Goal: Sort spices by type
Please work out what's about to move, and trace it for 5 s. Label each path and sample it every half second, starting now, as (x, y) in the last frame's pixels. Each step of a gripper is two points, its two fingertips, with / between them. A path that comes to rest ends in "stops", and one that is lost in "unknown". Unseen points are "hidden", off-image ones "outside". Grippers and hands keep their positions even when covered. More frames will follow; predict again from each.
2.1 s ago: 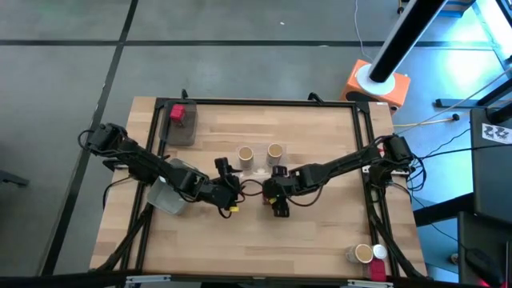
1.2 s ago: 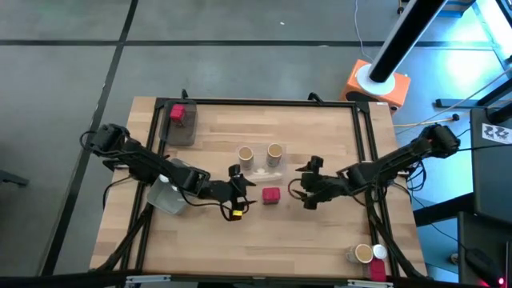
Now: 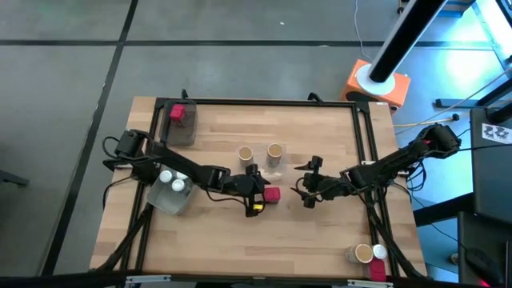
red-lidded spice tin: (271, 196) (271, 196) (271, 196) (272, 196) (268, 191) (245, 168) (224, 145) (202, 123) (192, 114) (190, 114) (189, 117)
robot's left gripper: (271, 185)/(271, 202) (270, 186)/(271, 202) (270, 187)/(270, 204) (272, 189)/(272, 202) (271, 190)/(271, 200) (249, 164)/(252, 175) (206, 124)/(215, 131) (187, 111)/(197, 116) (187, 111)/(197, 115) (186, 114)/(195, 116) (184, 116)/(194, 118)

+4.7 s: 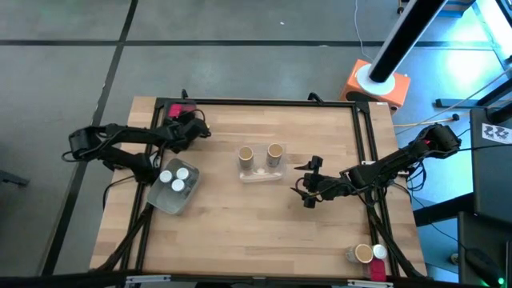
robot's left gripper: (185, 116)/(194, 118) (184, 116)/(196, 119) (190, 109)/(203, 114) (216, 125)/(225, 136) (227, 143)/(233, 157) (238, 160)/(242, 174) (242, 181)/(244, 195) (249, 190)/(250, 205) (259, 193)/(260, 210) (258, 200)/(259, 216) (257, 201)/(259, 217)
robot's right gripper: (291, 187)/(295, 169) (291, 187)/(295, 169) (291, 187)/(295, 169) (291, 187)/(295, 169) (291, 191)/(294, 172) (291, 201)/(291, 182) (307, 228)/(305, 206) (322, 250)/(318, 226) (345, 264)/(346, 240) (360, 264)/(364, 242) (360, 263)/(363, 241)

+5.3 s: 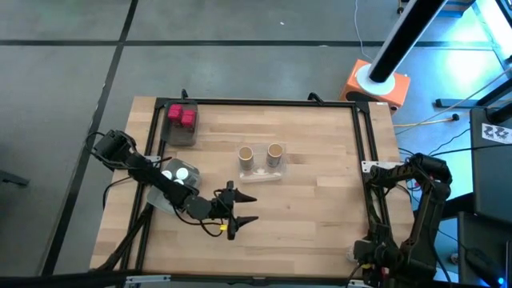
gold-lidded spice jar: (359, 254) (359, 254) (358, 252) (330, 229) (302, 206) (289, 185) (282, 172) (274, 161) (268, 158) (264, 160) (262, 163)
robot's right gripper: (360, 261)/(364, 239) (359, 258)/(362, 238) (355, 258)/(358, 241) (329, 251)/(331, 234) (300, 218)/(303, 202) (287, 191)/(291, 175) (278, 178)/(283, 162) (276, 163)/(282, 148) (266, 161)/(272, 146) (263, 166)/(268, 151) (263, 167)/(266, 152)

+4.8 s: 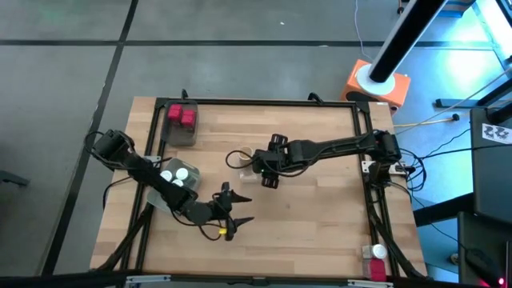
robot's right gripper: (265, 166)/(269, 152) (263, 168)/(267, 154) (261, 171)/(266, 152) (264, 176)/(268, 158) (291, 212)/(291, 190) (328, 253)/(328, 229) (353, 263)/(354, 240) (373, 259)/(374, 237) (376, 257)/(377, 235) (376, 253)/(377, 236) (374, 250)/(374, 237)

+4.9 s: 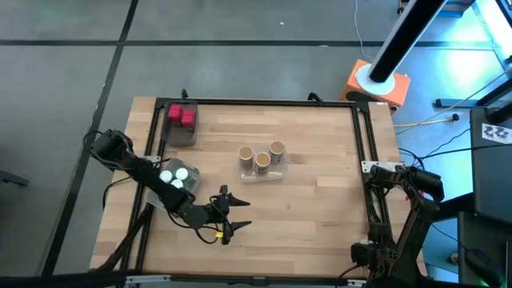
white-lidded spice jar: (373, 249) (372, 247) (364, 244) (340, 236) hidden hidden hidden hidden (294, 218) stops
robot's left gripper: (251, 205)/(252, 221) (251, 205)/(252, 221) (251, 205)/(252, 221) (251, 205)/(252, 221) (251, 205)/(252, 221) (251, 204)/(253, 220) (251, 204)/(253, 220) (251, 204)/(253, 219) (260, 202)/(264, 216) (287, 209)/(288, 225) (299, 208)/(299, 225)
robot's right gripper: (374, 251)/(374, 237) (373, 249)/(373, 234) (372, 249)/(372, 237) (347, 239)/(347, 227) (311, 226)/(312, 215) (295, 220)/(296, 208) (294, 224)/(295, 207) (316, 237)/(317, 217) (327, 238)/(332, 218) (319, 230)/(324, 212) (318, 231)/(323, 213)

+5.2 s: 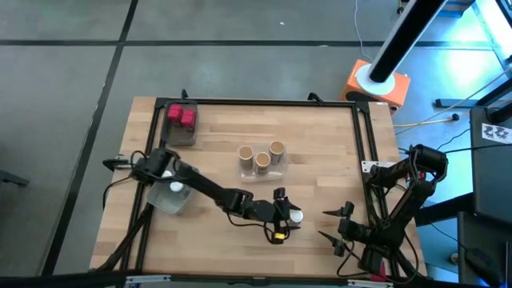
white-lidded spice jar: (294, 218) (294, 218) (295, 217) (295, 217) (291, 223) (246, 224) (204, 204) (194, 200) (185, 197) (179, 196) (178, 199)
robot's left gripper: (301, 209)/(301, 225) (301, 206)/(302, 222) (299, 207)/(300, 222) (303, 210)/(303, 222) (299, 217)/(300, 229) (253, 213)/(257, 224) (206, 194)/(213, 203) (193, 197)/(200, 206) (185, 188)/(192, 196) (177, 186)/(185, 193) (180, 189)/(187, 196)

